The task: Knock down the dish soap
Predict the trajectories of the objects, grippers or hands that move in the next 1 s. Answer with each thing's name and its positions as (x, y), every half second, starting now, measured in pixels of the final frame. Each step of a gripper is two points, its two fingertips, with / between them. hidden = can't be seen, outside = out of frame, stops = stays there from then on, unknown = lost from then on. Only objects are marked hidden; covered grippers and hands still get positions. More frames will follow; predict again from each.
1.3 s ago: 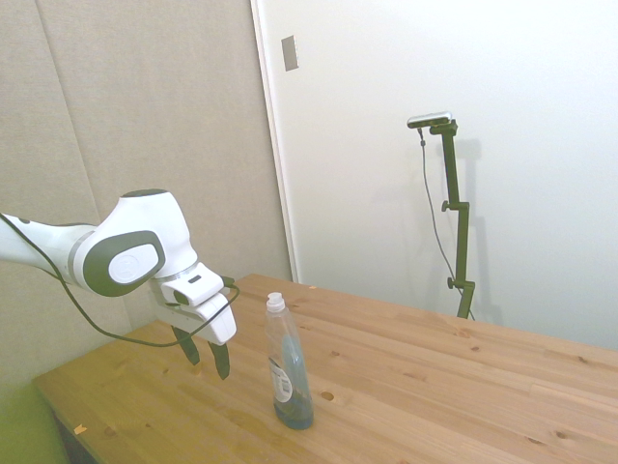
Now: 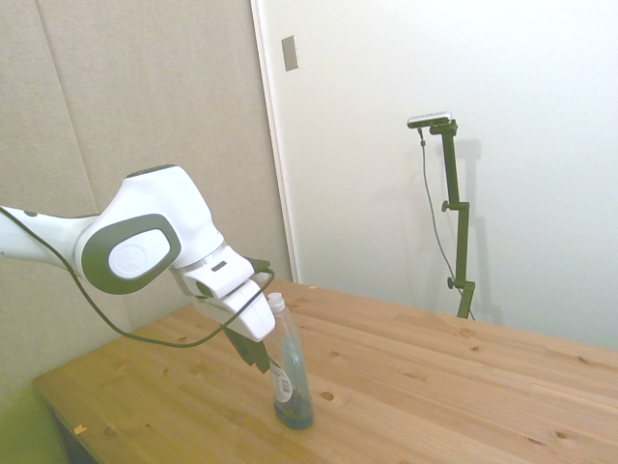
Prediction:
clear bottle of blue dish soap: (289, 367) (309, 360) (340, 362)
gripper: (265, 364)/(252, 356) (300, 331)/(298, 330) (343, 321)/(343, 321)

